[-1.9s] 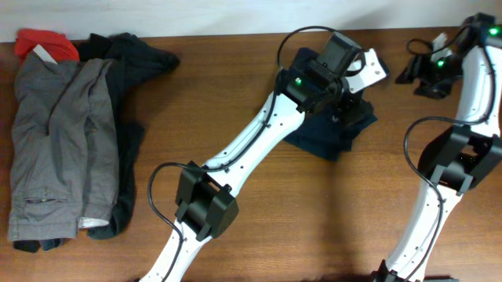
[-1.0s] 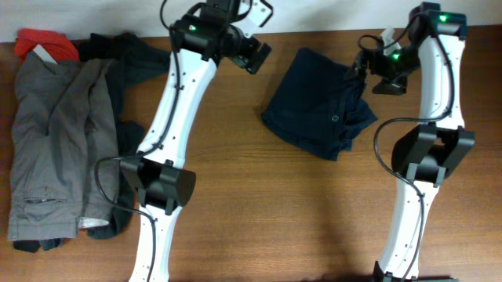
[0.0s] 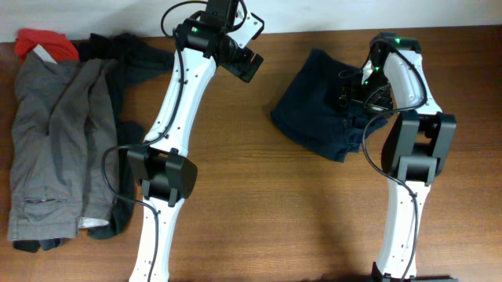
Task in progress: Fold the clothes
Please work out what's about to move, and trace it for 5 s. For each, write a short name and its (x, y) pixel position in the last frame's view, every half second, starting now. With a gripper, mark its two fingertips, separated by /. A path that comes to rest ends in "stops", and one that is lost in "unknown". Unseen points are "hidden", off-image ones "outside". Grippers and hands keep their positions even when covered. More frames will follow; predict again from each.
folded navy shorts: (328, 106) (331, 103) (353, 94) (434, 96) (454, 107) (462, 113) (462, 114) (462, 114) (462, 114) (462, 114) (453, 110)
robot's left gripper: (226, 44)/(256, 64) (226, 44)/(256, 64) (226, 44)/(256, 65) (226, 43)/(256, 63) (227, 39)/(257, 60) (227, 38)/(257, 59) (212, 34)/(243, 53) (178, 9)/(215, 28) (182, 15)/(218, 33) (184, 24)/(219, 41) (185, 28)/(220, 45)
robot's right gripper: (340, 111)/(371, 119) (354, 114)/(354, 114) (374, 105)/(374, 106) (465, 128)/(465, 129) (472, 133)/(474, 140) (490, 112)/outside (486, 45)/outside (438, 49)/(478, 67) (465, 94)/(494, 107) (466, 123)/(466, 123) (453, 117)/(453, 117)

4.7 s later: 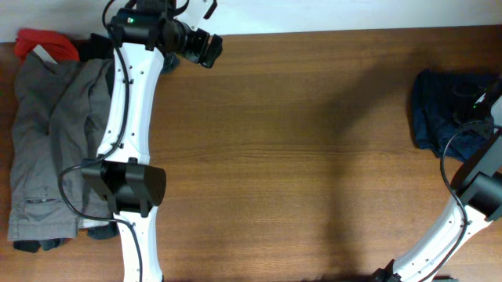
folded navy shorts: (462, 114) (446, 108) (431, 101) (428, 101) (428, 102) (428, 102) (428, 102) (414, 96) (404, 92) stops
robot's left gripper: (185, 29)/(219, 46) (185, 28)/(220, 45) (185, 25)/(220, 42) (185, 21)/(220, 39) (185, 21)/(220, 39) (185, 20)/(220, 38) (185, 19)/(220, 36) (185, 13)/(220, 32) (188, 18)/(222, 35) (188, 15)/(222, 32) (193, 32)/(225, 47)
robot's right gripper: (460, 125)/(460, 125) (436, 105)/(436, 105) (420, 105)/(420, 105) (454, 95)/(456, 96) (494, 104)/(496, 106) (482, 113)/(484, 115) (482, 108)/(484, 110) (456, 74)/(460, 77) (451, 62)/(477, 81) (419, 59)/(432, 65) (397, 92)/(408, 94)

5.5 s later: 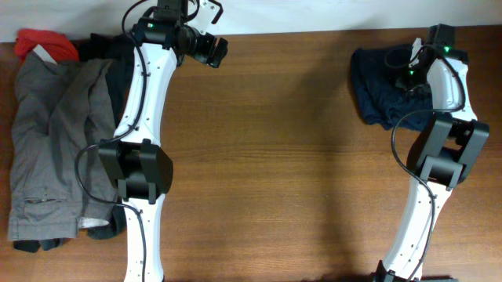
folded navy shorts: (404, 86) (408, 79) (410, 77) stops
robot's right gripper: (398, 85)/(408, 87) (405, 78)/(414, 80) (407, 74)/(417, 78) (427, 32)/(463, 45) (375, 4)/(401, 16) (335, 26)/(359, 21) (324, 9)/outside (347, 57)/(395, 24) (342, 156)/(385, 137) (337, 179)/(375, 167) (347, 175)/(387, 167)

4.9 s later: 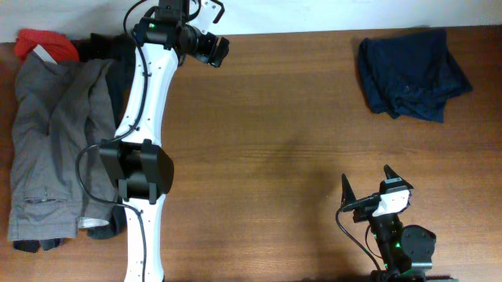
robot's left gripper: (195, 31)/(227, 47) (195, 31)/(227, 47) (194, 31)/(226, 47) (176, 1)/(214, 19) (120, 15)/(171, 34) (117, 108)/(166, 118) (118, 162)/(165, 165) (122, 177)/(167, 180) stops

